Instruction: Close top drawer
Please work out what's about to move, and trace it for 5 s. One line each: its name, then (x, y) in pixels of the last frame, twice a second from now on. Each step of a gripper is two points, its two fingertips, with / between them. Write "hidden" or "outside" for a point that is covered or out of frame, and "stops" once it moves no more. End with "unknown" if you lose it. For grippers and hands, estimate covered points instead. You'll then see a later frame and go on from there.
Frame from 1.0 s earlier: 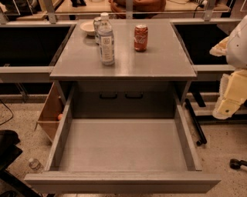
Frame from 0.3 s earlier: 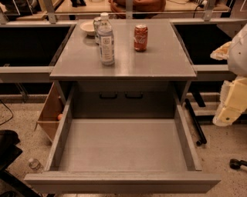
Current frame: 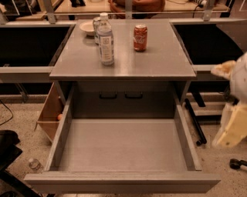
gray top drawer: (123, 138) (123, 138) (123, 138) (123, 138) (123, 138) (122, 133) (122, 128) (122, 120) (123, 112) (123, 108) (123, 104)
robot gripper with yellow fingers: (211, 71)/(217, 145) (208, 105)/(212, 179) (201, 152)/(207, 195) (201, 195)/(204, 195) outside outside (176, 178)/(175, 189) (169, 166)/(169, 176) (163, 155)/(162, 163) (161, 147)/(160, 154) (158, 139)/(158, 146)

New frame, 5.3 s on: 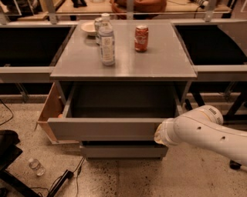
gray top drawer: (123, 102) (123, 98) (123, 94) (123, 91) (123, 88) (123, 86) (123, 86) (123, 86) (123, 83) stops
robot gripper with yellow fingers: (157, 133)/(156, 140) (156, 127)/(155, 134) (155, 122)/(154, 128) (156, 117)/(155, 123) (157, 114)/(156, 120) (157, 112)/(156, 118) (157, 111)/(156, 118) (157, 110)/(157, 123) (157, 107)/(159, 135) (157, 107)/(158, 132) (162, 109)/(162, 124)

